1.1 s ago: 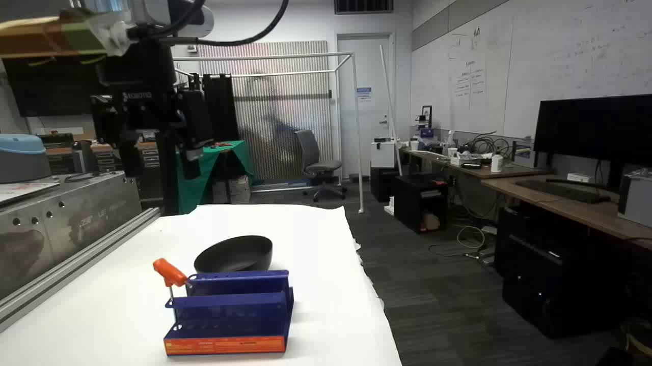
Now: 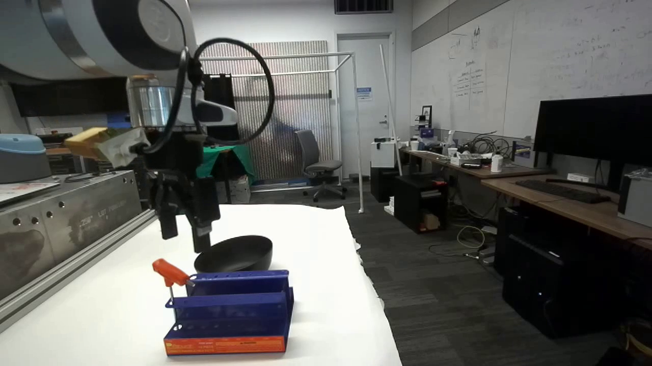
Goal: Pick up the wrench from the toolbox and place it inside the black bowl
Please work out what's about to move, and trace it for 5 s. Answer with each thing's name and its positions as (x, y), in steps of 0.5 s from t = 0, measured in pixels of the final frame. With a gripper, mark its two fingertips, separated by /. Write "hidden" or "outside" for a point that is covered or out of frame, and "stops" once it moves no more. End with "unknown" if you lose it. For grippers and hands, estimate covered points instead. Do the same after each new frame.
orange T-handle wrench: (171, 285) (171, 285) (171, 285) (170, 283) (171, 282) (174, 280) (178, 278) (177, 260) (175, 187) (233, 177) (239, 226)
gripper: (202, 251)/(172, 239) (194, 283)/(169, 266) (172, 291)/(153, 272) (157, 291)/(149, 283) (163, 287)/(154, 280) (186, 277)/(160, 265) (181, 276)/(169, 272) (175, 254)/(167, 251) (168, 171)/(161, 169) (231, 173)/(225, 169) (235, 239)/(230, 233)

